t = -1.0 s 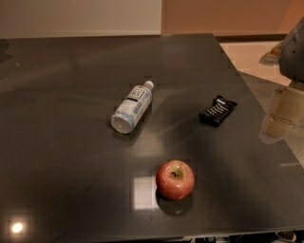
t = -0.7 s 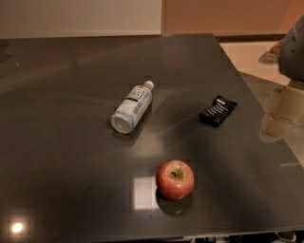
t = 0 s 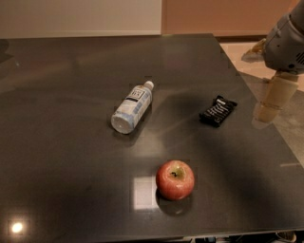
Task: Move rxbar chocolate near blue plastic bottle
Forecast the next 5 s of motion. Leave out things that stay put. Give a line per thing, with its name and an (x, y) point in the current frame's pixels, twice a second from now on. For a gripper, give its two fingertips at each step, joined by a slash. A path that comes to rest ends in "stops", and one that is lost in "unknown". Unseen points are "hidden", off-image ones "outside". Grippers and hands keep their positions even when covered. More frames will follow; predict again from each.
black RXBAR chocolate bar: (218, 111) (218, 111) (218, 111) (218, 111) (218, 111) (218, 111) (218, 111) (217, 110) (217, 109) (208, 100) (208, 100)
robot gripper: (242, 59)/(258, 127) (230, 65)/(256, 125) (218, 74)/(254, 127) (210, 84)/(248, 131) (204, 91)/(246, 132) (203, 96)/(239, 130) (204, 100)/(230, 125) (208, 103)/(223, 119) (210, 103)/(221, 116) (212, 97)/(214, 106) (209, 95)/(211, 101)

